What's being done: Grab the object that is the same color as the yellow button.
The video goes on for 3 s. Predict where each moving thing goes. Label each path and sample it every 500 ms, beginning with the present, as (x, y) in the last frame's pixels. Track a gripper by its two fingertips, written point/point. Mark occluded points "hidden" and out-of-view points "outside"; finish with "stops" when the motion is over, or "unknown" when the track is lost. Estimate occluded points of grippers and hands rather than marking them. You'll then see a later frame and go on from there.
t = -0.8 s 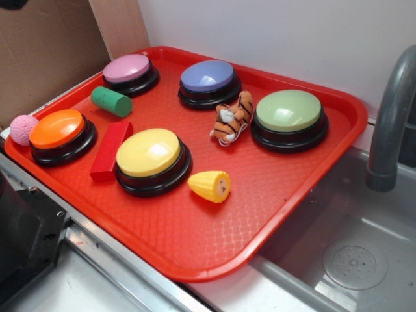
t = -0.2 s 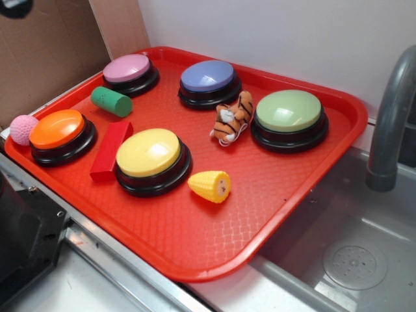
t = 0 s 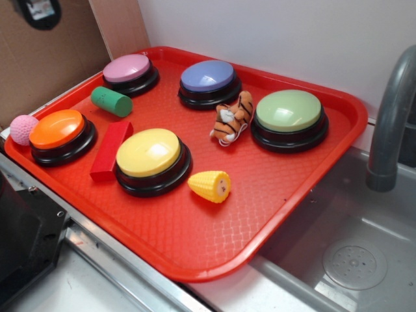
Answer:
yellow toy corn: (210, 186) (210, 186) (210, 186) (210, 186) (210, 186) (204, 180) (174, 93)
robot's right gripper: outside/(54, 17) (159, 26)/(151, 56) (216, 102)/(197, 143) (238, 158)/(212, 200) (244, 179)/(219, 216) (238, 181)/(217, 213) (209, 90)/(203, 117)

